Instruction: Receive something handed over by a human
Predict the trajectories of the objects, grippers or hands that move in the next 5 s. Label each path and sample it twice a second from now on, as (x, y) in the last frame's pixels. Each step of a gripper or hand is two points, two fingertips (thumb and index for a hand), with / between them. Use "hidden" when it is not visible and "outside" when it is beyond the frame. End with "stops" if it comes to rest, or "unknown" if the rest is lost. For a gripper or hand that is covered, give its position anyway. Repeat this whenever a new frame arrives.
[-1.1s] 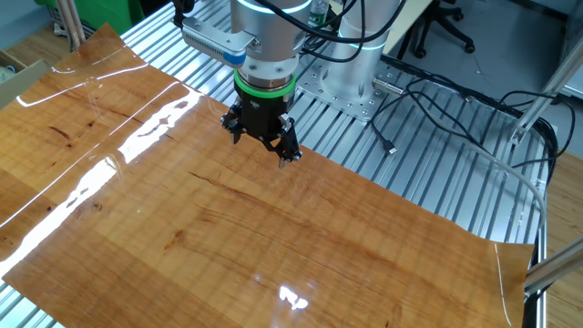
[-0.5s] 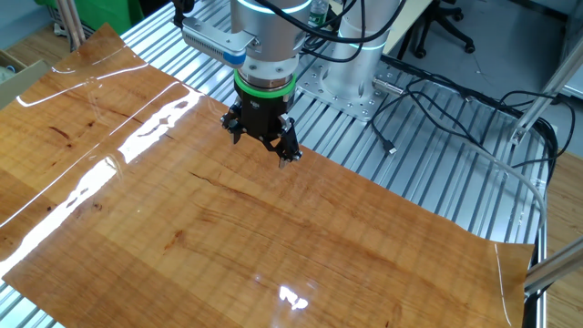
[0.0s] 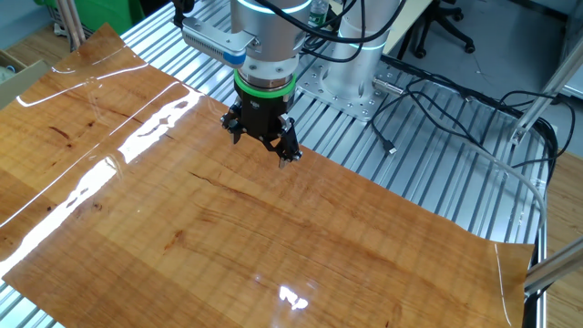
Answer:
small orange basketball: hidden hidden hidden hidden hidden hidden hidden (231, 259) (237, 236) (238, 231) (238, 226)
human hand: outside outside outside outside outside outside outside (261, 258)/(249, 235) (265, 239)/(252, 220) (267, 237)/(253, 218) (270, 236)/(253, 217)
gripper: (281, 164)/(237, 141) (280, 165)/(243, 146) (268, 173)/(253, 165) (252, 181)/(252, 181) (242, 199)/(242, 199) (239, 215)/(231, 208) (252, 220)/(228, 202) (248, 218)/(232, 206) (250, 216)/(233, 204) (253, 218)/(229, 201) (253, 227)/(228, 206)

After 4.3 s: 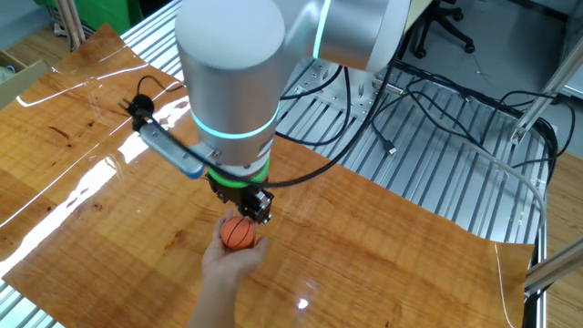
small orange basketball: (238, 232) (238, 228) (238, 223) (238, 220) (234, 220) (230, 220) (228, 214) (228, 199) (229, 187) (238, 184) (228, 185)
gripper: (250, 218)/(231, 204) (253, 218)/(229, 201) (254, 230)/(224, 204) (249, 233)/(223, 212) (245, 230)/(225, 214) (241, 232)/(221, 216) (235, 232)/(213, 218) (235, 205)/(213, 194) (241, 196)/(221, 185) (248, 195)/(229, 183) (256, 198)/(222, 176)

